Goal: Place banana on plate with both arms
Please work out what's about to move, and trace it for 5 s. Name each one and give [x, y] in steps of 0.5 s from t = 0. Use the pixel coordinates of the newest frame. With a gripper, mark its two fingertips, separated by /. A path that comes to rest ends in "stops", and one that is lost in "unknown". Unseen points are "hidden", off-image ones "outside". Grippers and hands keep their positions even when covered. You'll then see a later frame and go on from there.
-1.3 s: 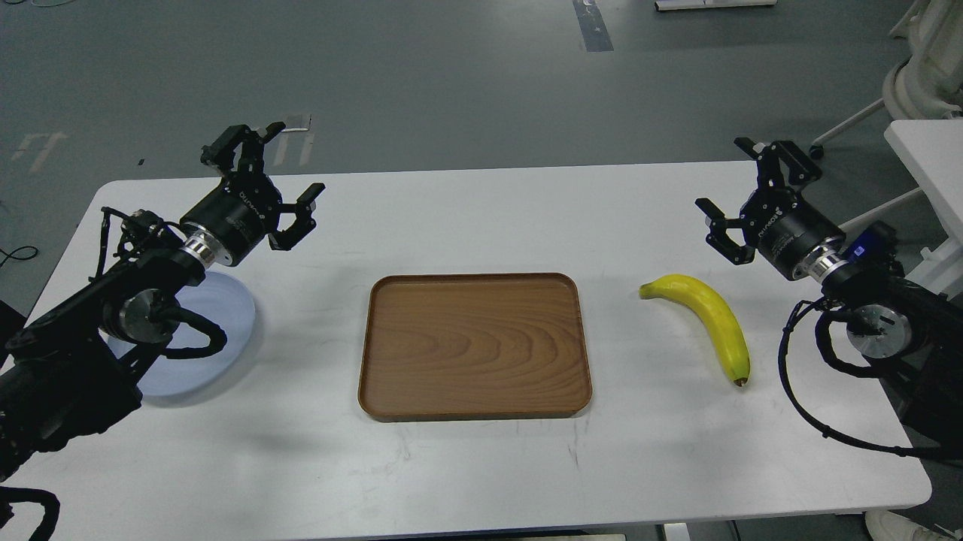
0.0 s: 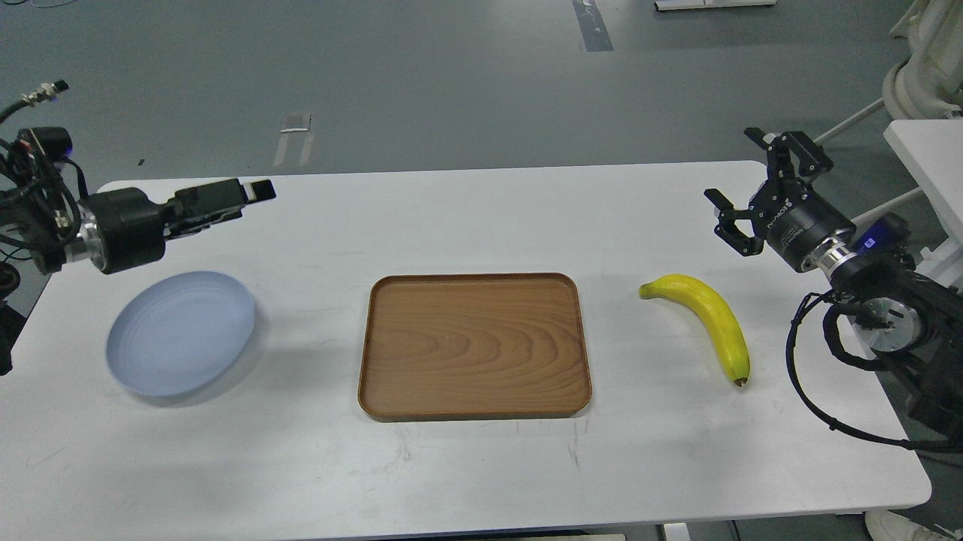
light blue plate: [182, 334] [182, 334] [182, 334] [182, 334] [186, 330] [201, 299] [293, 295] [415, 306] [487, 319] [483, 332] [489, 337]
robot's left gripper: [272, 186]/[243, 204] [184, 288]/[133, 286] [145, 310]/[90, 313] [142, 329]/[105, 332] [129, 328]/[129, 328] [127, 302]/[127, 302] [268, 222]/[268, 222] [432, 246]/[432, 246] [443, 275]/[443, 275] [446, 283]/[446, 283] [471, 275]/[429, 260]
robot's right gripper: [754, 128]/[714, 184] [763, 122]/[722, 179] [763, 124]/[722, 181] [764, 125]/[722, 181] [763, 127]/[722, 183] [764, 126]/[723, 183] [771, 123]/[729, 179] stops

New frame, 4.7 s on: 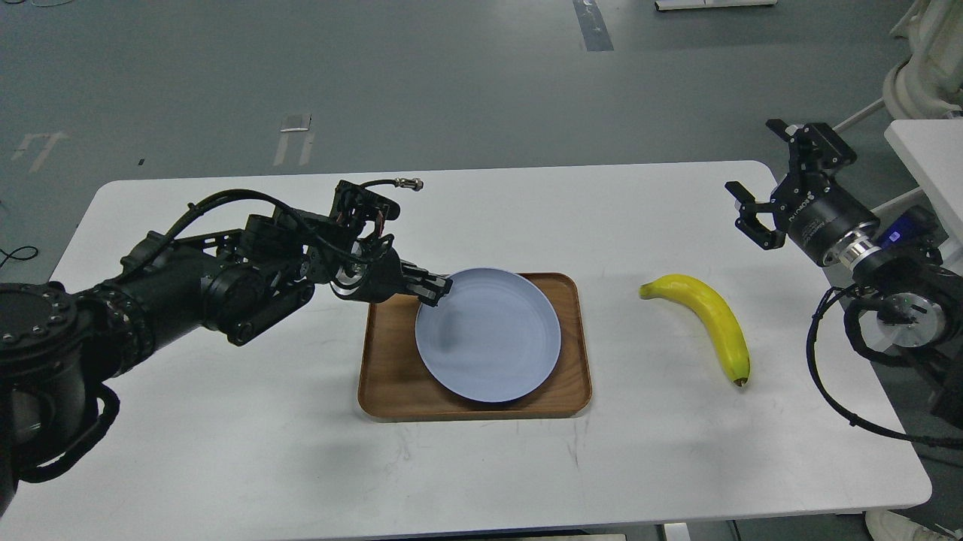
yellow banana: [709, 319] [709, 319] [709, 319] [709, 319] [709, 319] [707, 320] [700, 325] [654, 230] [500, 287] [497, 305] [492, 324]
robot's left gripper: [464, 292]/[439, 279] [465, 184]/[430, 206] [236, 112]/[275, 166] [213, 120]/[255, 173] [210, 115]/[252, 168] [208, 116]/[251, 169] [204, 115]/[247, 168] [198, 110]/[241, 164] stops
robot's right gripper: [777, 120]/[735, 177] [778, 120]/[736, 177] [770, 125]/[734, 183] [700, 206]/[733, 226] [695, 297]/[741, 286] [682, 315]/[721, 303] [699, 323]/[699, 323] [652, 229]/[652, 229] [501, 282]/[501, 282] [488, 310]/[496, 303] [482, 322]/[519, 292]

